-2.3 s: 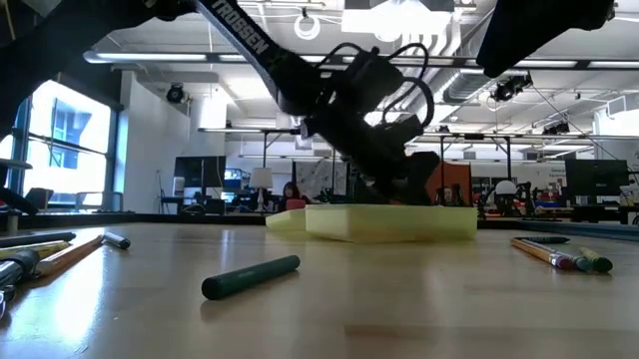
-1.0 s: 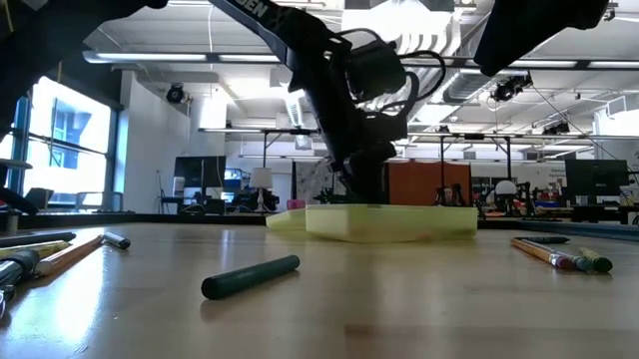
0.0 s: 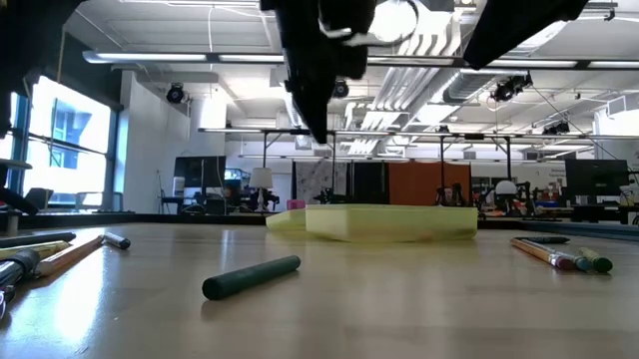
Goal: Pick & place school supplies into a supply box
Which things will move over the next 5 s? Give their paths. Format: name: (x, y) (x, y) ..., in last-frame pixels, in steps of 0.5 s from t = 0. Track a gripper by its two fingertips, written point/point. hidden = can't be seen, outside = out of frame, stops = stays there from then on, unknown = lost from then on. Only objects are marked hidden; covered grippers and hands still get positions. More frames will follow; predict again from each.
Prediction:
black crayon: (543, 240) (543, 240) (543, 240) (543, 240) (543, 240) (543, 240) (543, 240) (543, 240) (486, 203) (413, 187) hidden
robot's left gripper: (322, 142)/(322, 141) (256, 126)/(256, 125) (262, 125)/(262, 123) (271, 116)/(272, 115) (274, 111)/(275, 110) (282, 95)/(283, 93) (282, 94)/(284, 92) (279, 101)/(280, 100) (276, 108)/(277, 107) stops
robot's right gripper: (467, 60)/(472, 63) (467, 65)/(470, 67) (444, 70)/(445, 68) (514, 99)/(511, 93) (520, 162)/(519, 162) (508, 203)/(508, 203) (525, 230)/(521, 230) (536, 255)/(532, 252) (470, 198)/(470, 198) (387, 182)/(387, 181) (368, 212)/(368, 209)

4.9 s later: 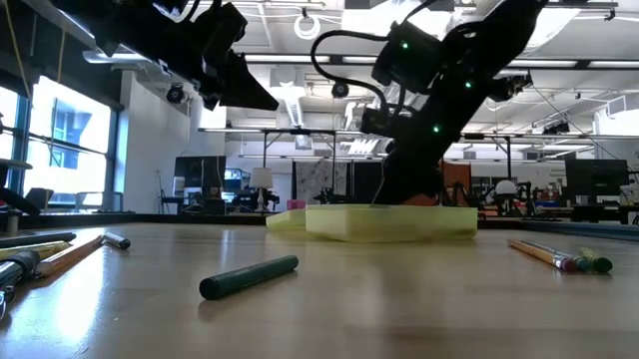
gray pencil with teal eraser: (556, 253) (556, 253) (559, 253) (561, 253) (528, 240) (442, 208) (389, 188) hidden hidden hidden hidden
green crayon: (596, 260) (596, 260) hidden hidden hidden hidden (624, 263) (619, 262) (617, 262) stops
orange pencil with red eraser: (541, 255) (541, 255) (530, 255) (518, 254) (498, 252) (465, 248) (445, 246) stops
robot's right gripper: (370, 216)/(371, 214) (384, 194)/(379, 190) (511, 202)/(492, 199) (574, 267)/(547, 260) (549, 257)/(546, 256) (400, 161)/(399, 161) (392, 212)/(392, 211) (383, 212)/(375, 204) (441, 187)/(426, 181) (622, 224)/(585, 221) outside/(605, 255)

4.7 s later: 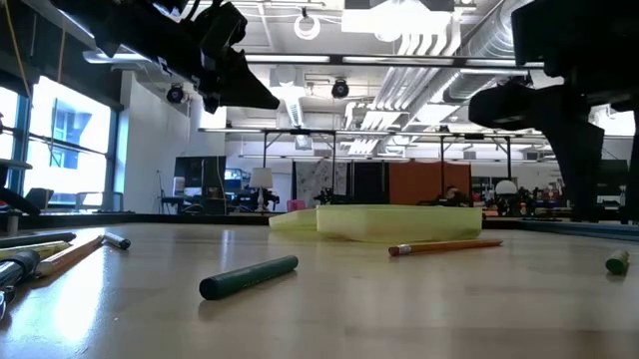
yellow plastic supply box: (379, 223) (379, 223) (379, 223) (379, 223) (379, 223) (379, 223) (376, 220) (368, 212) (362, 208) (364, 222) (364, 222)
green crayon: (618, 262) (610, 261) (578, 253) (451, 219) (375, 198) hidden hidden hidden hidden hidden hidden
orange pencil with red eraser: (445, 246) (445, 246) (445, 246) (445, 246) (445, 246) (445, 246) (444, 246) (442, 246) (436, 228) (412, 142) (391, 189)
robot's right gripper: (627, 223)/(587, 219) (636, 295)/(599, 285) (510, 213)/(508, 213) (376, 181)/(376, 181) (379, 202)/(372, 196) (394, 180)/(377, 178) (438, 232)/(421, 228) (455, 269)/(439, 265) (423, 271)/(422, 271) (385, 134)/(385, 134) (364, 187)/(364, 186)

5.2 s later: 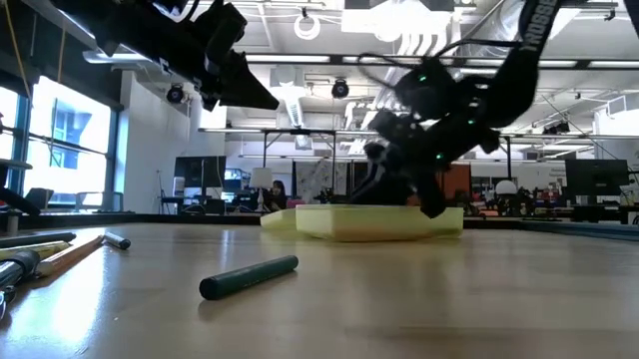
dark crayon with gray wrapper: (117, 240) (117, 240) (117, 240) (117, 240) (117, 240) (117, 240) (117, 240) (117, 240) (118, 240) (155, 241) (236, 241)
robot's left gripper: (277, 105)/(279, 104) (277, 107)/(278, 105) (277, 107)/(278, 105) (278, 104)/(279, 103) (268, 117)/(268, 114) (216, 121)/(213, 119) (193, 154)/(176, 147) (141, 188)/(108, 182) (127, 249)/(101, 251) (149, 244)/(146, 244) (289, 153)/(287, 154)
robot's right gripper: (345, 207)/(344, 205) (319, 192)/(318, 189) (353, 33)/(349, 34) outside outside outside outside outside outside stops

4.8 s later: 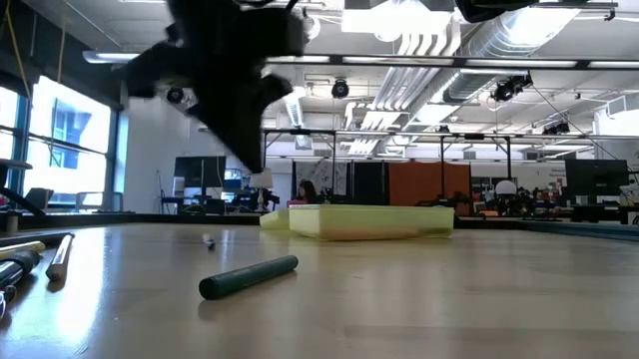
dark crayon with gray wrapper: (209, 241) (276, 240) (321, 240) (329, 239) stops
robot's left gripper: (261, 172)/(259, 173) (277, 177)/(270, 177) (306, 201)/(289, 206) (304, 230)/(287, 238) (305, 228)/(289, 237) (306, 223)/(294, 234) (304, 224)/(297, 233) (305, 224)/(299, 232) (305, 224)/(300, 232) (330, 210)/(326, 217) (324, 216)/(321, 221)
robot's right gripper: outside outside outside (452, 5)/(442, 13) outside outside outside outside outside (423, 145)/(423, 144) (366, 184)/(366, 184)

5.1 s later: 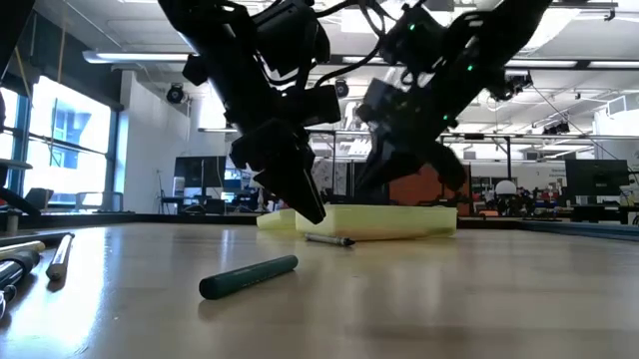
dark crayon with gray wrapper: (329, 239) (329, 239) (329, 239) (329, 239) (330, 239) (331, 239) (349, 218) (394, 168) hidden hidden hidden
robot's left gripper: (324, 216)/(320, 221) (323, 218)/(319, 222) (267, 240)/(263, 245) (277, 238)/(275, 242) (277, 238)/(275, 242) (277, 238)/(275, 243) (275, 239)/(273, 243) (273, 240)/(271, 244) (263, 244)/(258, 245) (265, 242)/(262, 244) (206, 244)/(198, 245)
robot's right gripper: (359, 189)/(358, 189) (342, 186)/(339, 180) (335, 163)/(335, 163) (330, 208)/(338, 207) (338, 232)/(347, 231) (347, 246)/(354, 243) (370, 258)/(370, 258) (407, 172)/(407, 171) (400, 224)/(399, 222) (376, 199)/(373, 191) (372, 179)/(361, 176)

